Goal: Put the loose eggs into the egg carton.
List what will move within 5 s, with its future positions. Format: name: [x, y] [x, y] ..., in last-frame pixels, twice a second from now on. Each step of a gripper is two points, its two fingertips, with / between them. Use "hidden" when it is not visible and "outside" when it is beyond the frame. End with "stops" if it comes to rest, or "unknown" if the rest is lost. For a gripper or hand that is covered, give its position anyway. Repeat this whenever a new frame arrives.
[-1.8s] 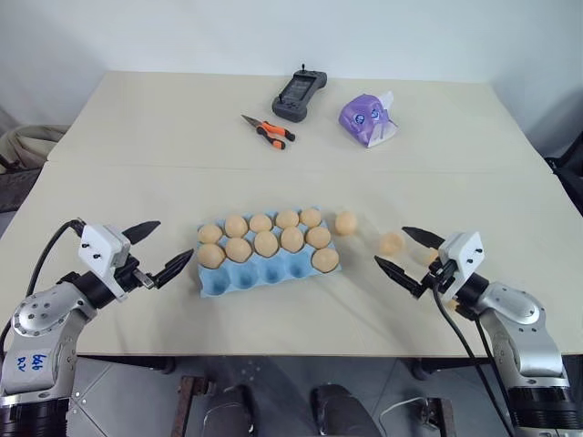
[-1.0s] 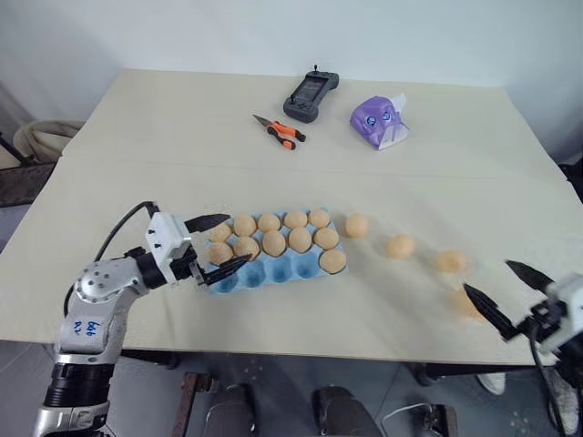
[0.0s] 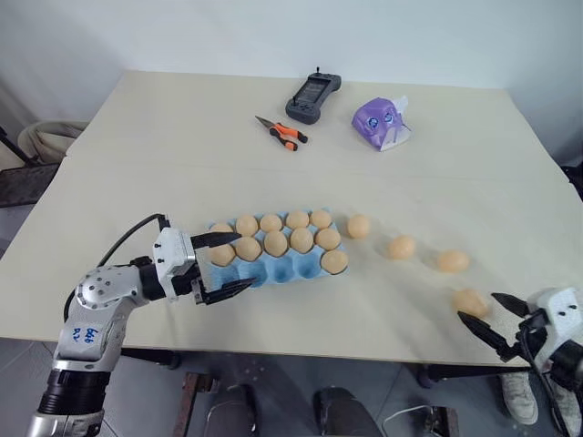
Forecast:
brown egg: [471, 303] [465, 293] [361, 261] [301, 250] [305, 263] [301, 263] [300, 264] [299, 265] [298, 265] [301, 264] [305, 263]
brown egg: [453, 261] [448, 259] [448, 259] [448, 259] hidden [444, 257] [442, 257] [438, 248] [390, 229] [339, 245] [288, 261]
left gripper: [242, 236]/[257, 279] [241, 240]/[255, 286] [226, 247]/[244, 289] [219, 247]/[239, 286] [240, 239]/[257, 280] [258, 237]/[271, 278] [253, 240]/[268, 281] [236, 242]/[255, 281] [216, 244]/[238, 279] [220, 241]/[243, 277] [224, 238]/[247, 275]
right gripper: [491, 293]/[457, 311] [475, 290]/[448, 296] [369, 255]/[349, 270] [315, 231]/[299, 260] [386, 239]/[363, 273] [473, 277]/[435, 296] [471, 264]/[437, 279] [438, 235]/[415, 249] [397, 210]/[379, 230] [394, 217]/[372, 242] [390, 224]/[366, 253]

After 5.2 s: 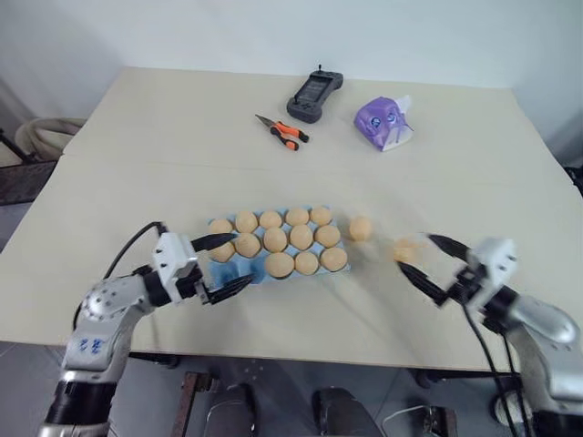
brown egg: [307, 263] [297, 260] [302, 260] [294, 260] hidden hidden [296, 261] [297, 259] [296, 260] [293, 260] [289, 260]
brown egg: [280, 265] [270, 263] [275, 263] [267, 264] [271, 261] [270, 263] [269, 264] [270, 262] [269, 263] [266, 263] [261, 264]
brown egg: [404, 250] [393, 245] [395, 247] [343, 221] [244, 256] [242, 268] [241, 269] [241, 268] [241, 269] [237, 269] [232, 270]
brown egg: [361, 229] [349, 226] [354, 227] [345, 226] [351, 227] [350, 225] [348, 225] [348, 224] [347, 223] [323, 225] [235, 249]
left gripper: [238, 236]/[255, 274] [262, 236]/[276, 277] [251, 241]/[267, 280] [206, 240]/[232, 275] [175, 260]/[206, 290] [197, 247]/[225, 280] [227, 234]/[249, 271] [235, 227]/[255, 264] [212, 236]/[237, 270] [191, 247]/[221, 279] [151, 272]/[186, 297]
right gripper: [426, 235]/[396, 261] [450, 266]/[416, 284] [397, 234]/[372, 254] [342, 208]/[324, 229] [240, 241]/[229, 271] [292, 229]/[277, 269] [400, 221]/[373, 249] [415, 228]/[386, 251] [354, 208]/[336, 229] [313, 214]/[305, 232] [222, 232]/[219, 262]

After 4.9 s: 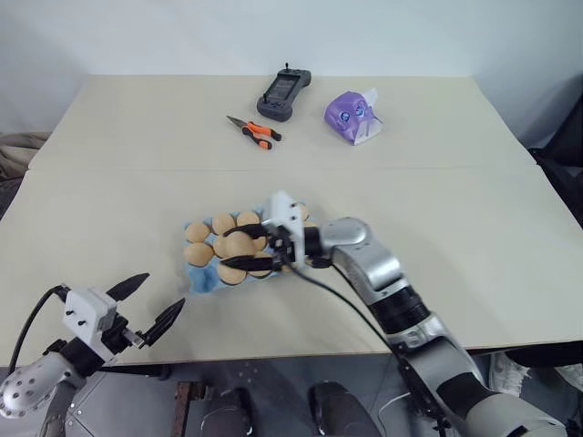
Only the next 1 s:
brown egg: [239, 246] [223, 262] [207, 278]
right gripper: [222, 234]/[220, 262] [221, 223]/[217, 263] [220, 212]/[214, 263]

